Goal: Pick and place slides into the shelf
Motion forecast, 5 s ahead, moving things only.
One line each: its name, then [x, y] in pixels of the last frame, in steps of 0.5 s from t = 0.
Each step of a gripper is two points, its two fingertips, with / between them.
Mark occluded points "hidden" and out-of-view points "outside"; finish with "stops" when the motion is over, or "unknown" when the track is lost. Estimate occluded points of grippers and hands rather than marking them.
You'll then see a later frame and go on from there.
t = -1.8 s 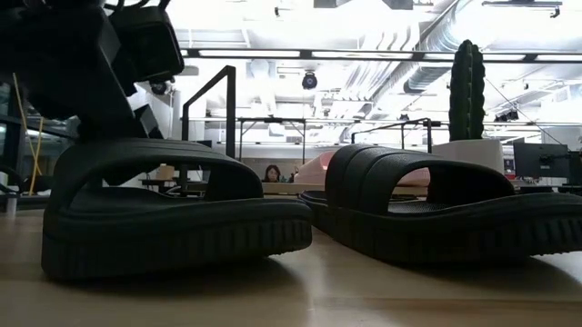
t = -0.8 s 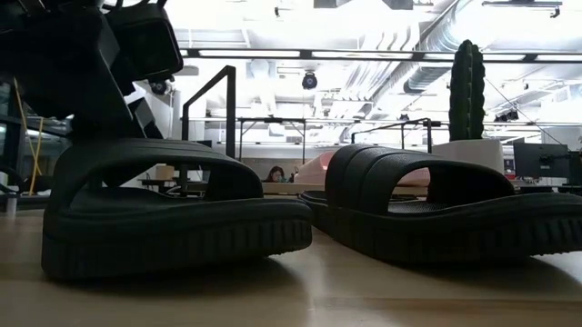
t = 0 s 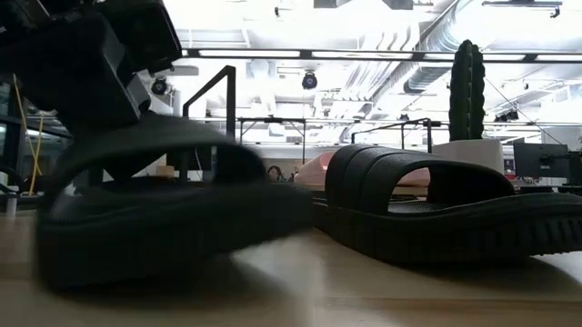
black slide sandal: [169, 201] [193, 174] [204, 112] [207, 53] [182, 19] [179, 14] [171, 10] [163, 5] [162, 5] [162, 5] [160, 9]
robot's left gripper: [146, 130]/[144, 129] [149, 108]/[148, 107] [150, 48]/[149, 47] [152, 17]/[150, 15] outside outside outside outside outside outside outside

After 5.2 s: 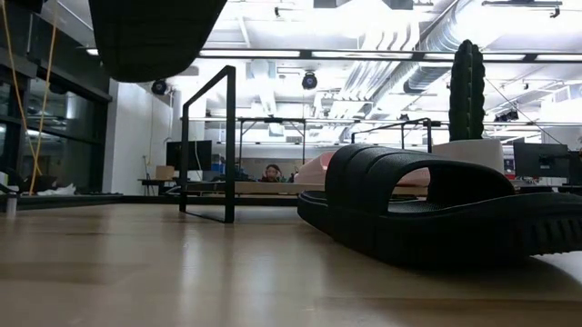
black slide sandal: [159, 11] [160, 12] [170, 8] [194, 4] [239, 6] [256, 12] [266, 20] [270, 43] [269, 56] [270, 57] [272, 64]
robot's right gripper: outside outside outside outside outside outside outside [273, 7]/[273, 7] [280, 33]/[280, 33] [279, 32]/[279, 32] [275, 25]/[275, 25]

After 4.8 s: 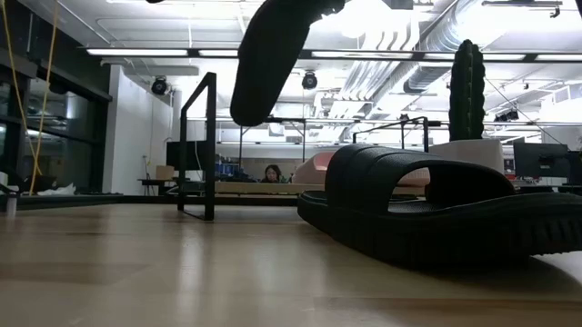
black slide sandal: [270, 56] [274, 76] [288, 79] [303, 71] [298, 86] [293, 100] [284, 110] [273, 116] [269, 119] stops
robot's right gripper: [278, 30]/[278, 30] [275, 47]/[275, 47] [293, 53]/[293, 53] [324, 48]/[324, 48] [315, 61]/[315, 61] [306, 73]/[306, 73] [292, 82]/[292, 82] [285, 91]/[285, 91] [279, 95]/[279, 95] stops

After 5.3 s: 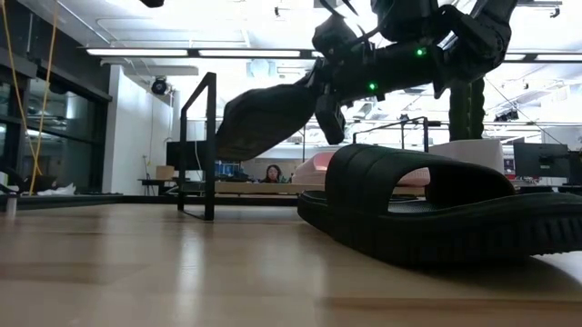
black slide sandal: [266, 121] [267, 129] [244, 142] [240, 142] [236, 144] [227, 148] [220, 156] [221, 160] stops
robot's right gripper: [278, 95]/[278, 95] [280, 104]/[280, 104] [255, 114]/[255, 114] [251, 113]/[251, 113] [251, 115]/[251, 115] [245, 124]/[245, 124] [231, 134]/[231, 134] [231, 141]/[231, 141] [232, 150]/[232, 150] [231, 154]/[231, 149] [230, 155]/[231, 143]

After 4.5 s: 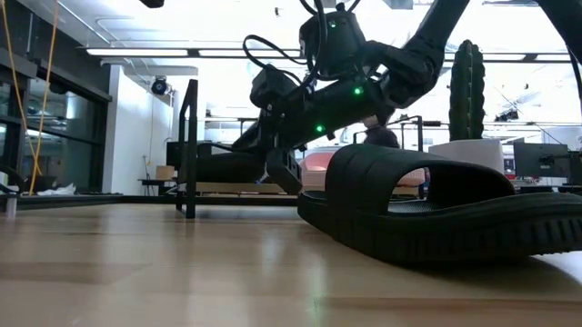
robot's right gripper: [231, 154]/[231, 149] [230, 155]/[231, 143] [232, 149]/[233, 137] [235, 131]/[236, 119] [242, 59]/[245, 50] outside outside outside outside outside outside

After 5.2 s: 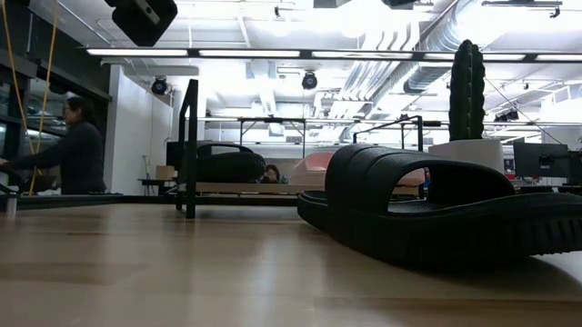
robot's right gripper: outside outside/[367, 3] outside/[421, 6] [555, 6]/[507, 21] [521, 119]/[484, 107] [482, 89]/[455, 76] [475, 120]/[451, 102] [452, 153]/[433, 130] [444, 157]/[428, 135] [442, 186]/[427, 160] [435, 173]/[424, 148]

